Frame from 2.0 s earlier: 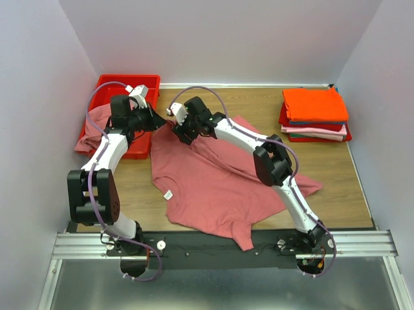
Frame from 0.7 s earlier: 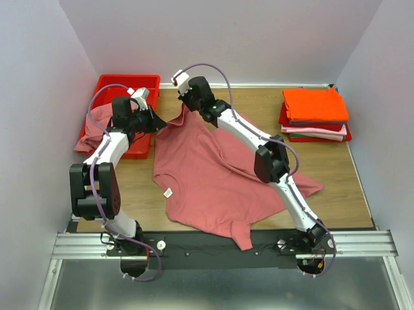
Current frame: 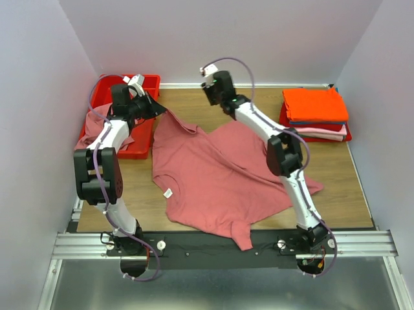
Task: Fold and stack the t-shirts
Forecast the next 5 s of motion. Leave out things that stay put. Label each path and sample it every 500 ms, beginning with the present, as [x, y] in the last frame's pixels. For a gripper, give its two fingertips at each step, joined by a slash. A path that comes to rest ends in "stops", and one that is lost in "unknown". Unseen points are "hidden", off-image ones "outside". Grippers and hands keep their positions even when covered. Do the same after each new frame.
salmon pink t-shirt: [221, 179] [221, 179] [221, 179] [221, 179] [221, 179] [223, 156] [218, 105] [227, 121] [221, 166] [218, 173] [217, 169]
robot's left gripper: [166, 108]/[166, 108] [167, 108]/[167, 108] [168, 108]/[168, 108] [168, 108]/[168, 108] [168, 108]/[168, 108] [163, 92]/[163, 92] [133, 59]/[133, 59] [71, 66]/[71, 66] [115, 46]/[115, 46] [158, 88]/[158, 88] [161, 83]/[161, 83]
robot's right gripper: [207, 95]/[213, 92] [230, 112]/[236, 108] [242, 115]/[248, 112] [238, 115]/[243, 112] [239, 115]/[239, 115] [250, 88]/[250, 88] [307, 37]/[307, 37] [392, 12]/[392, 12] [334, 38]/[334, 38] [267, 103]/[267, 103] [267, 99]/[267, 99]

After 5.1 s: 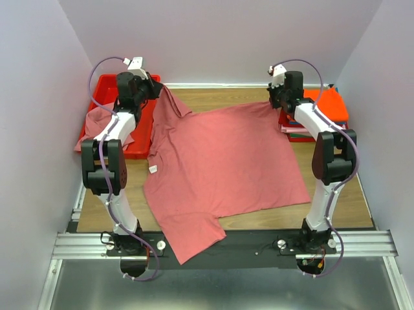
salmon pink t-shirt: [217, 168] [217, 168] [217, 168] [217, 169] [217, 171] [217, 172] [217, 173] [218, 176] stops
robot's left gripper: [161, 84]/[161, 84] [159, 89]/[159, 89] [158, 99]/[158, 99] [158, 106]/[158, 106] [158, 116]/[158, 116] [161, 120]/[161, 120] [162, 124]/[162, 124] [167, 132]/[167, 132] [168, 135]/[168, 135] [167, 138]/[167, 138] [167, 138]/[167, 138]
robot's right gripper: [270, 98]/[270, 98] [279, 102]/[279, 102] [278, 102]/[278, 102] [278, 102]/[278, 102] [278, 104]/[278, 104] [278, 105]/[278, 105] [279, 106]/[279, 106] stops

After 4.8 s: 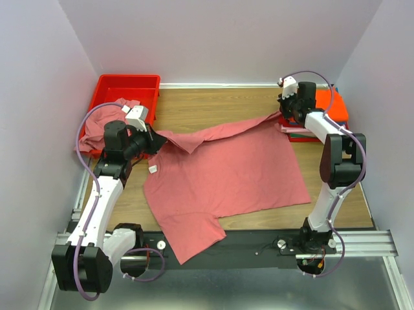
salmon pink t-shirt: [218, 177] [218, 178] [218, 178] [218, 178] [218, 178] [218, 178] [219, 179] [222, 181] [224, 185] [226, 185] [229, 185]
robot's left gripper: [167, 138]/[167, 138] [167, 138]/[167, 138] [167, 143]/[167, 143] [167, 149]/[167, 149] [149, 156]/[165, 153] [141, 136]/[160, 134] [141, 140]/[160, 139] [143, 140]/[162, 140] [145, 139]/[163, 140] [152, 148]/[167, 146] [159, 172]/[171, 165]
robot's right gripper: [281, 108]/[281, 108] [281, 107]/[282, 107] [273, 110]/[277, 107] [242, 130]/[246, 125] [245, 134]/[250, 129] [291, 170]/[301, 166] [294, 179]/[302, 175] [301, 187]/[301, 187] [302, 195]/[303, 194] [304, 195]/[304, 194] [309, 192]/[310, 192]

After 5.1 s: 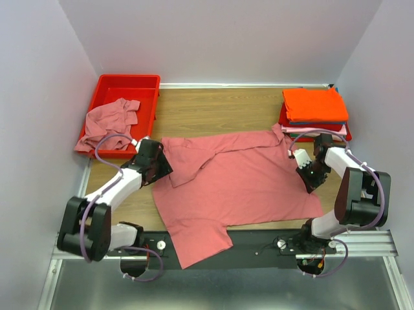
robot's left gripper: [158, 177]/[171, 169] [153, 178]/[163, 171] [163, 184]/[166, 182] [165, 161]/[179, 158] [156, 135]/[177, 137] [149, 140]/[170, 141] stops
robot's right gripper: [309, 192]/[310, 191] [309, 188]/[310, 188] [312, 186]/[312, 186] [308, 181]/[314, 174] [255, 176]/[252, 156] [214, 171]/[211, 166] [210, 172]/[209, 168] [208, 171]/[206, 166] [206, 169]/[206, 169] [211, 172]/[211, 172] [213, 174]/[213, 174]

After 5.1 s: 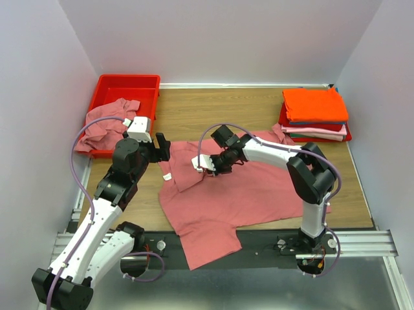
robot's left gripper: [149, 141]/[170, 142] [149, 141]/[170, 141] [153, 143]/[173, 143] [157, 154]/[174, 150] [146, 154]/[161, 146] [149, 148]/[161, 143] [155, 143]/[165, 139] [161, 144]/[170, 141] [164, 145]/[165, 145] [161, 147]/[161, 147] [158, 150]/[158, 150]
robot's right gripper: [214, 174]/[214, 174] [218, 168]/[218, 168] [220, 171]/[220, 169] [230, 157]/[231, 148] [253, 159]/[256, 150] [251, 161]/[254, 152] [252, 162]/[254, 153] [252, 162]/[255, 153] [252, 162]/[255, 153] [253, 161]/[256, 153] [255, 160]/[259, 152]

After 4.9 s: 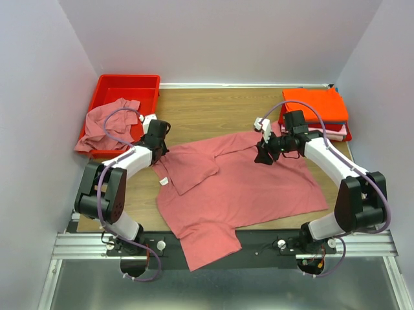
salmon pink t-shirt: [234, 186] [231, 188] [228, 190] stops
robot's left gripper: [158, 150]/[159, 150] [156, 155]/[157, 155] [146, 163]/[147, 162] [143, 174]/[144, 174] [142, 173]/[142, 173] [142, 173]/[142, 173] [142, 173]/[142, 172] [142, 172]/[143, 172] [142, 171]/[143, 171] [141, 170]/[142, 169] [132, 159]/[140, 150]
robot's right gripper: [255, 161]/[258, 153] [256, 159]/[261, 151] [253, 132]/[260, 128] [255, 122]/[263, 119] [253, 121]/[261, 119] [248, 126]/[258, 122] [264, 125]/[269, 124] [268, 122]/[274, 120] [259, 122]/[261, 122] [269, 127]/[271, 126] [251, 114]/[255, 112]

